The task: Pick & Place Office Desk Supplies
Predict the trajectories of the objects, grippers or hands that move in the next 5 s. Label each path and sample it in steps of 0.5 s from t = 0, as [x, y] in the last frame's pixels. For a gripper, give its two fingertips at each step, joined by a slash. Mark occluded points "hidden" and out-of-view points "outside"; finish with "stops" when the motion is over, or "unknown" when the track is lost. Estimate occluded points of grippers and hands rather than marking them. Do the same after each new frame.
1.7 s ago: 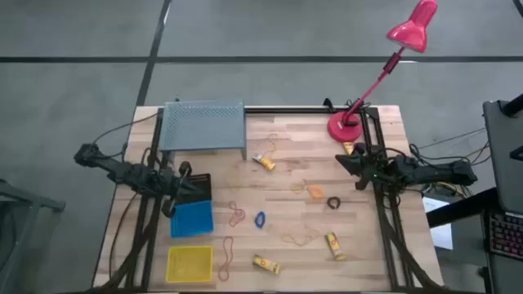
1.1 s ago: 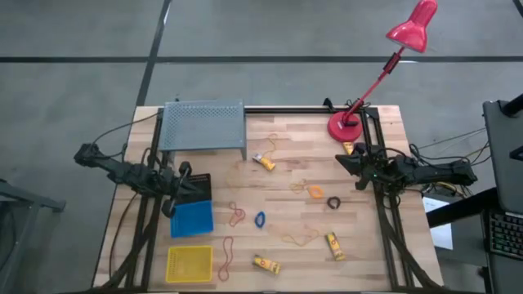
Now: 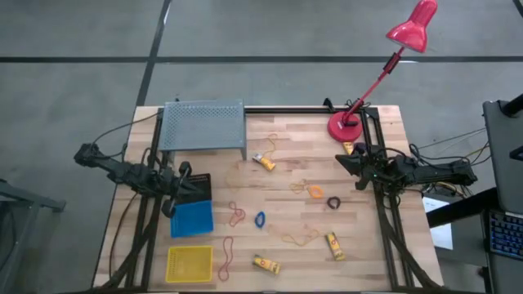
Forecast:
robot's right gripper: [335, 157]/[335, 157] [335, 157]/[335, 157] [337, 154]/[337, 154] [341, 147]/[341, 147] [343, 119]/[343, 119] [311, 120]/[311, 120] [291, 128]/[291, 128] [282, 136]/[282, 136] [272, 141]/[276, 140] [270, 141]/[277, 138] [270, 147]/[276, 144]

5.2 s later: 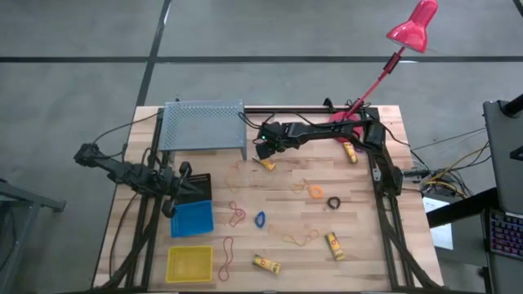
yellow rubber band: hidden hidden hidden hidden hidden [275, 133] [253, 142] [231, 152] [209, 161] [204, 166] [204, 172]
robot's right gripper: [270, 148]/[277, 145] [274, 148]/[276, 147] [274, 147]/[274, 147] [272, 140]/[272, 140] [276, 125]/[276, 125] [276, 137]/[276, 137] [268, 160]/[268, 160] [233, 165]/[233, 165] [214, 166]/[214, 166] [209, 171]/[209, 171] [211, 179]/[211, 179]

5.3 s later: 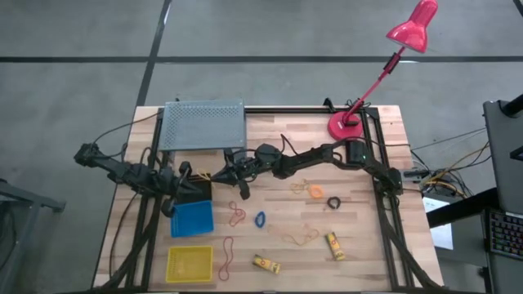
robot's left gripper: [202, 193]/[202, 194] [204, 187]/[204, 187] [206, 179]/[205, 181] [205, 170]/[204, 175] [203, 169]/[198, 177] [202, 165]/[199, 171] stops
robot's right gripper: [211, 179]/[211, 179] [211, 178]/[211, 178] [211, 178]/[211, 177] [211, 178]/[211, 178] [210, 176]/[210, 176] [210, 178]/[210, 178] [210, 179]/[210, 179] [210, 180]/[210, 180] [206, 175]/[206, 175] [205, 167]/[205, 167] [205, 164]/[205, 164]

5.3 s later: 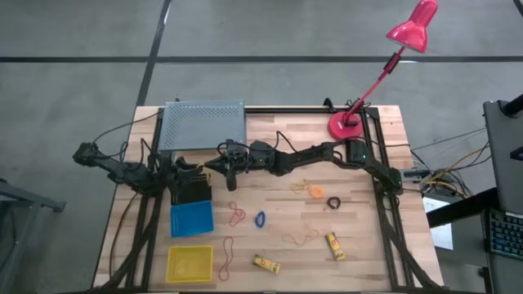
yellow rubber band: [204, 172] [205, 172] [205, 172] [204, 174] [199, 177] [194, 180] [195, 180] [198, 192] stops
robot's left gripper: [203, 166]/[202, 170] [203, 168]/[203, 168] [203, 168]/[203, 168] [203, 168]/[203, 168] [203, 169]/[203, 169] [198, 170]/[198, 170] [193, 177]/[193, 177] [199, 192]/[199, 192] [196, 193]/[196, 193] [193, 193]/[196, 194] [190, 195]/[198, 198]
robot's right gripper: [205, 164]/[205, 164] [205, 164]/[205, 164] [205, 165]/[205, 165] [206, 170]/[206, 169] [207, 174]/[206, 169] [210, 171]/[209, 167] stops

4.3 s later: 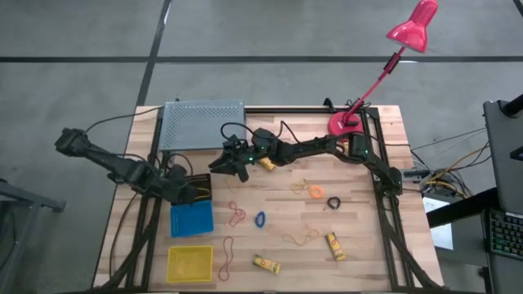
robot's left gripper: [194, 193]/[195, 194] [191, 192]/[198, 195] [189, 199]/[197, 202] [192, 190]/[198, 190] [190, 192]/[196, 191] [186, 194]/[193, 191] [204, 187]/[208, 188] [206, 173]/[206, 177] [197, 157]/[196, 166] [201, 164]/[199, 173] [200, 163]/[199, 173]
robot's right gripper: [211, 170]/[209, 166] [211, 170]/[209, 166] [211, 170]/[209, 167] [211, 170]/[209, 167] [211, 171]/[209, 167] [211, 171]/[209, 167] [211, 172]/[210, 168] [215, 173]/[213, 170] [224, 179]/[224, 176] [224, 178]/[225, 174] [227, 180]/[228, 177]

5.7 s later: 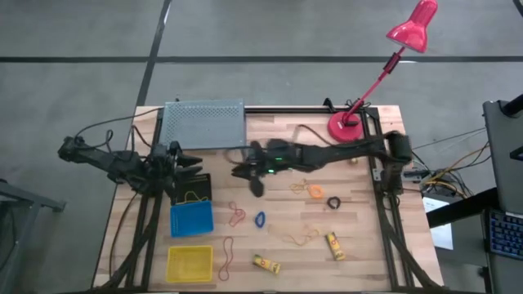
robot's left gripper: [203, 160]/[203, 168] [221, 161]/[223, 168] [228, 162]/[230, 166] [224, 169]/[227, 171] [224, 171]/[227, 173] [225, 170]/[230, 170] [235, 173]/[240, 174] [227, 176]/[233, 177] [225, 176]/[230, 178] [228, 179]/[233, 182] [232, 181]/[236, 185]
robot's right gripper: [232, 174]/[232, 171] [274, 155]/[274, 152] [289, 153]/[289, 150] [289, 157]/[289, 154] stops

